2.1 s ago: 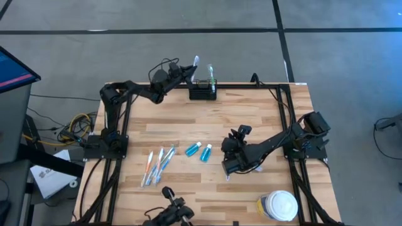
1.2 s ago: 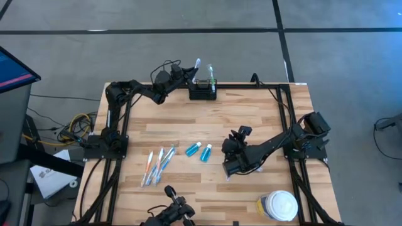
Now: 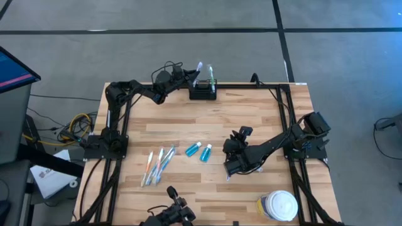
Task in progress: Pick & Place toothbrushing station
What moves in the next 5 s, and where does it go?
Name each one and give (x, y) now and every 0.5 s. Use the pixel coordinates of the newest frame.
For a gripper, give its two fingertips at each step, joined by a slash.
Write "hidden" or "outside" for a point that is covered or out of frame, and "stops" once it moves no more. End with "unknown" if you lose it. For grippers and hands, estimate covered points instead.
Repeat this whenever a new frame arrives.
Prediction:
wrapped lavender toothbrush: (197, 75) (193, 77) (192, 80) (192, 82) (193, 84) stops
robot's left gripper: (198, 71)/(199, 72) (192, 73)/(193, 74) (192, 76)/(193, 77) (192, 81)/(193, 82) (193, 85)/(194, 86) (191, 85)/(192, 86) (194, 89)/(195, 90) (192, 100)/(193, 101) (187, 117)/(187, 119) (188, 130)/(189, 132) (189, 132)/(189, 134)
robot's right gripper: (231, 134)/(233, 131) (231, 134)/(233, 131) (231, 134)/(233, 131) (231, 134)/(233, 131) (231, 134)/(233, 131) (231, 134)/(233, 131) (232, 136)/(233, 133) (234, 148)/(235, 144) (234, 159)/(235, 155) (233, 167)/(232, 163) (232, 167)/(230, 164)

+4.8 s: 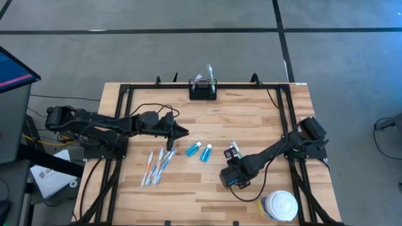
wrapped purple toothbrush: (229, 163) (229, 163) (229, 163) (229, 164) (229, 165) (228, 164) (217, 160) (204, 151) (195, 141) (192, 135) (191, 131)
robot's left gripper: (189, 132)/(189, 134) (189, 132)/(189, 134) (189, 132)/(189, 134) (188, 132)/(188, 134) (188, 132)/(189, 134) (188, 131)/(189, 133) (189, 129)/(189, 131) (191, 125)/(191, 128) (191, 127)/(191, 129) (190, 125)/(190, 129) (190, 123)/(190, 129)
robot's right gripper: (232, 168)/(231, 164) (230, 169)/(228, 164) (231, 169)/(227, 164) (230, 171)/(227, 167) (228, 169)/(228, 169) (224, 164)/(224, 164) (215, 157)/(215, 157) (204, 146)/(204, 146) (195, 135)/(195, 135) (191, 130)/(191, 130) (191, 128)/(191, 128)

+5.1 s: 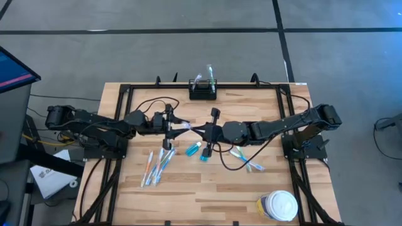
wrapped purple toothbrush: (190, 130) (189, 129) (188, 129) (188, 128) (188, 124) (188, 115) (188, 101) (189, 88) (189, 76) stops
robot's left gripper: (190, 123)/(189, 129) (189, 123)/(189, 130) (189, 124)/(189, 130) (189, 126)/(189, 127) (189, 124)/(189, 124) (189, 112)/(189, 112) (183, 92)/(183, 92) (188, 77)/(189, 77) (190, 71)/(190, 71) stops
robot's right gripper: (191, 128)/(191, 128) (189, 129)/(189, 129) (188, 127)/(188, 127) (188, 127)/(188, 127) (190, 132)/(191, 129) (195, 129)/(196, 123) stops

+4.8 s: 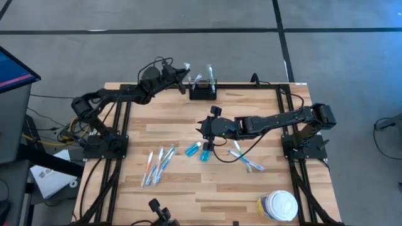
wrapped purple toothbrush: (189, 74) (191, 78) (191, 79) (191, 79) (191, 80) (191, 83) stops
robot's left gripper: (189, 70)/(189, 70) (192, 73)/(192, 73) (192, 75)/(192, 75) (191, 74)/(192, 76) (189, 73)/(191, 75) (185, 80)/(187, 82) (186, 104)/(187, 107) (191, 122)/(192, 125) (193, 128)/(193, 131) stops
robot's right gripper: (197, 128)/(198, 123) (197, 128)/(198, 122) (197, 126)/(198, 121) (197, 126)/(198, 121) (197, 126)/(198, 121) (197, 127)/(199, 121) (198, 127)/(200, 122) (212, 135)/(214, 130) (231, 150)/(233, 145) (246, 160)/(248, 156) (252, 164)/(253, 160)

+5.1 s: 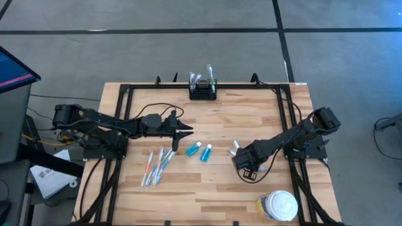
wrapped blue toothbrush: (246, 160) (246, 160) (246, 160) (244, 157) (235, 149) (226, 145) (217, 144) (209, 143) (200, 147) (194, 148) (191, 146)
robot's left gripper: (193, 129)/(193, 132) (193, 129)/(193, 132) (193, 129)/(193, 132) (193, 129)/(194, 132) (193, 128)/(194, 131) (194, 128)/(194, 131) (194, 133)/(194, 135) (194, 134)/(194, 135) (194, 135)/(193, 136) stops
robot's right gripper: (252, 165)/(253, 160) (252, 166)/(254, 161) (254, 164)/(255, 163) (254, 160)/(254, 160) (245, 149)/(245, 149) (230, 138)/(230, 138) (219, 135)/(219, 135) (212, 135)/(212, 135) (204, 139)/(204, 139) (199, 138)/(199, 138) (196, 136)/(196, 136)

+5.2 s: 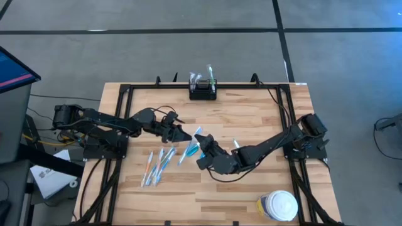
wrapped blue toothbrush: (190, 146) (189, 145) (189, 144) (188, 142) (187, 138) (188, 130) (189, 117) (190, 105) (191, 96) (191, 88) (192, 80)
robot's left gripper: (193, 139)/(192, 140) (192, 140)/(192, 141) (192, 142)/(192, 142) (192, 136)/(192, 136) (192, 131)/(192, 131) (192, 126)/(192, 126) (192, 111)/(192, 111) (191, 99)/(191, 99) (190, 90)/(190, 91) (194, 83)/(194, 84) (193, 77)/(193, 78)
robot's right gripper: (195, 135)/(195, 135) (193, 134)/(193, 134) (193, 134)/(193, 134) (195, 134)/(195, 134) (198, 131)/(198, 131) (200, 133)/(199, 130) (207, 134)/(208, 129) (211, 132)/(213, 127) (218, 130)/(219, 126) (223, 128)/(225, 123) (227, 128)/(228, 124)

